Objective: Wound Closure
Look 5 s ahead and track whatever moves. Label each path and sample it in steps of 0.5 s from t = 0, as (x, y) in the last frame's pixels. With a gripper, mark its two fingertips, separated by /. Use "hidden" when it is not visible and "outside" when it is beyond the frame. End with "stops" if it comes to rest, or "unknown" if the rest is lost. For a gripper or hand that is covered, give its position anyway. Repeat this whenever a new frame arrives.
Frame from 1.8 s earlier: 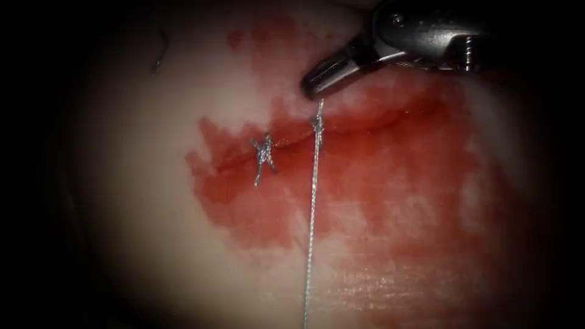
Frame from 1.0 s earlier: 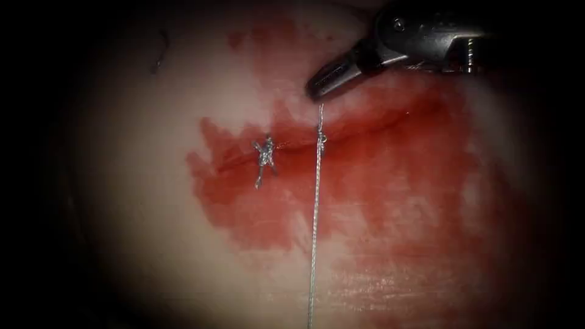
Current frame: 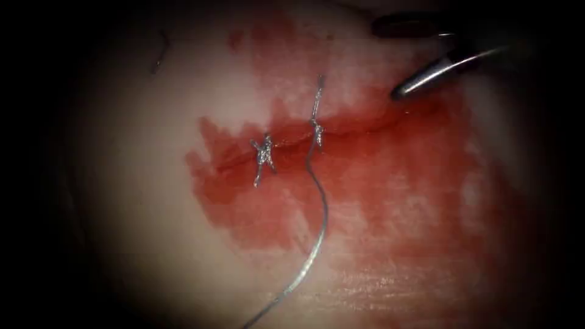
braided suture thread: (324, 218) (309, 208) (270, 151) (265, 122) (334, 139) (354, 138) (349, 138) (344, 136) (343, 134) (318, 128) (275, 117)
short frayed suture piece: (319, 93) (319, 93) (319, 93) (319, 93) (313, 93) hidden (310, 94) (310, 92) (307, 95) hidden hidden
left gripper: outside (192, 261)/(192, 275) (191, 186)/(191, 200) (276, 121)/(277, 133) (289, 136)/(290, 148) (310, 156)/(311, 168) (323, 171)/(324, 183) (326, 176)/(327, 188) (325, 176)/(326, 189) (307, 152)/(308, 165) (281, 114)/(281, 126)
right gripper: (372, 27)/(392, 96) (291, 36)/(296, 57) (251, 126)/(255, 140) (281, 165)/(283, 178) (287, 136)/(286, 150) (292, 96)/(288, 111) (301, 73)/(282, 113) (308, 60)/(281, 112) (296, 71)/(277, 106) (289, 95)/(279, 116) (293, 115)/(289, 129)

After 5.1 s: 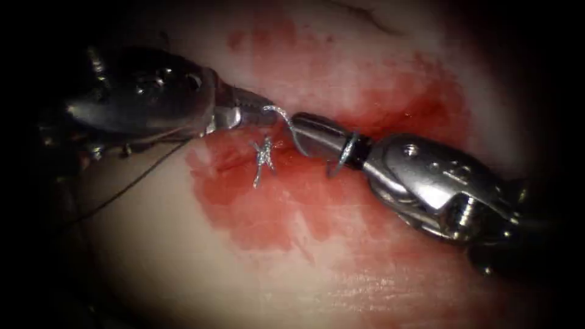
braided suture thread: (266, 114) (197, 18) (185, 18) (165, 44) (212, 46) (259, 48) (306, 50) (302, 51) (294, 56) hidden (242, 69)
short frayed suture piece: hidden hidden (335, 161) (322, 159) (334, 161) (346, 162) (357, 164) (357, 164) (349, 170) (346, 171) (353, 166)
left gripper: (275, 106)/(276, 118) outside outside outside outside outside outside outside outside outside (315, 22)/(319, 37)
right gripper: (294, 119)/(291, 132) (308, 131)/(304, 143) (324, 164)/(318, 176) (304, 162)/(299, 174) (318, 127)/(303, 157) (331, 92)/(307, 140) (345, 57)/(312, 123) (295, 44)/(263, 102) (265, 59)/(242, 104) (273, 77)/(264, 101) (376, 70)/(362, 112)

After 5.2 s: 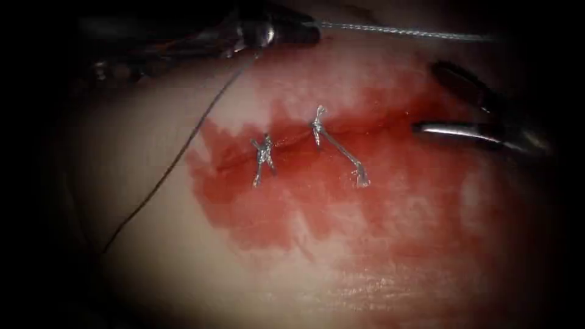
braided suture thread: (242, 69) (195, 125) (163, 100) (170, 123) (191, 150) stops
left gripper: (315, 22)/(319, 37) outside outside outside outside (163, 63)/(176, 122) (155, 174)/(167, 229) (145, 185)/(156, 239) (222, 171)/(225, 228) (320, 157)/(313, 219) (368, 145)/(357, 200)
right gripper: (432, 67)/(412, 129) (498, 149)/(477, 213) (481, 152)/(459, 218) (464, 159)/(440, 225) (454, 166)/(429, 233) (449, 170)/(422, 238) (446, 171)/(420, 239) (444, 172)/(419, 240) (448, 167)/(422, 237) (453, 162)/(427, 232) (435, 152)/(411, 223)

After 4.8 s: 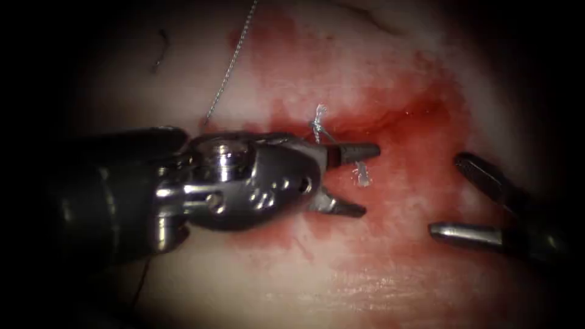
short frayed suture piece: (353, 166) (335, 151) (318, 135) (313, 124) (318, 116) (323, 108) (330, 104) (336, 107) hidden hidden hidden
left gripper: (379, 149)/(366, 213) (351, 139)/(343, 181) (322, 128)/(321, 148) (313, 120)/(314, 131) (317, 112)/(318, 124) (321, 104)/(323, 117) (330, 99)/(333, 112) (336, 103)/(338, 116) (239, 77)/(241, 89) outside (143, 70)/(144, 80)
right gripper: (456, 158)/(430, 229) (404, 142)/(384, 214) (353, 125)/(339, 198) (318, 111)/(308, 184) (296, 99)/(286, 170) (273, 87)/(264, 156) (271, 99)/(264, 135) (267, 97)/(260, 130) (336, 107)/(327, 168) (411, 122)/(398, 196) (409, 124)/(396, 200)

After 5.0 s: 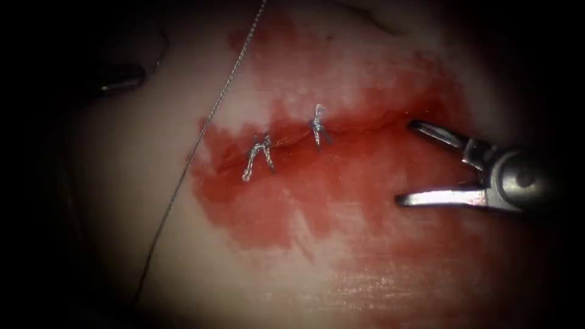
braided suture thread: (194, 153) (194, 153) (194, 153) (195, 153) (195, 153) (200, 151) (213, 124) (246, 97) (273, 58) (275, 20) (279, 21)
curved suture needle: hidden hidden hidden hidden hidden hidden hidden hidden (241, 217) (247, 137) (245, 138)
left gripper: (143, 70)/(144, 80) (137, 80)/(145, 110) (73, 105)/(79, 137) (136, 192)/(146, 244) (163, 196)/(174, 247) (175, 191)/(187, 239) (193, 157)/(199, 182) outside outside outside outside
right gripper: (409, 124)/(396, 200) (407, 126)/(393, 204) (406, 127)/(392, 205) (406, 127)/(391, 205) (404, 128)/(390, 207) (403, 129)/(389, 207) (402, 128)/(387, 207) (400, 129)/(385, 208) (399, 131)/(384, 208) (397, 133)/(383, 210) (394, 135)/(380, 212)

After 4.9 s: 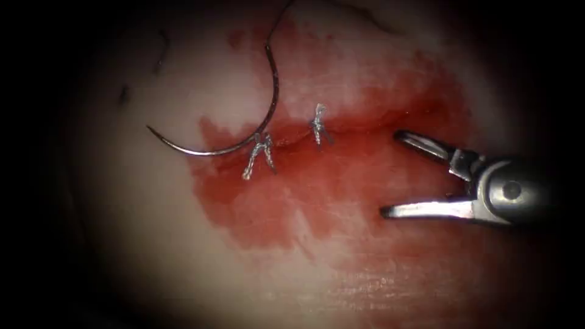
braided suture thread: (279, 21) (279, 21) (279, 21) (275, 18) (288, 12) (345, 17) (412, 41) (420, 58) (444, 89) (448, 124) (449, 189)
curved suture needle: (245, 138) (245, 138) (245, 138) (237, 133) (246, 127) (272, 130) (280, 145) (286, 146) (292, 135) (304, 143) (308, 147)
left gripper: outside outside (203, 130)/(201, 186) (195, 137)/(192, 171) (203, 137)/(199, 155) (230, 134)/(224, 152) (240, 144)/(230, 162) (249, 143)/(240, 160) (267, 123)/(265, 153) (284, 116)/(294, 184) (293, 116)/(302, 177)
right gripper: (395, 135)/(380, 212) (392, 136)/(378, 213) (390, 136)/(376, 215) (392, 137)/(378, 217) (393, 123)/(378, 205) (377, 83)/(362, 162) (341, 51)/(327, 123) (320, 71)/(312, 129) (337, 91)/(334, 111) (353, 105)/(352, 122) (352, 139)/(351, 131)

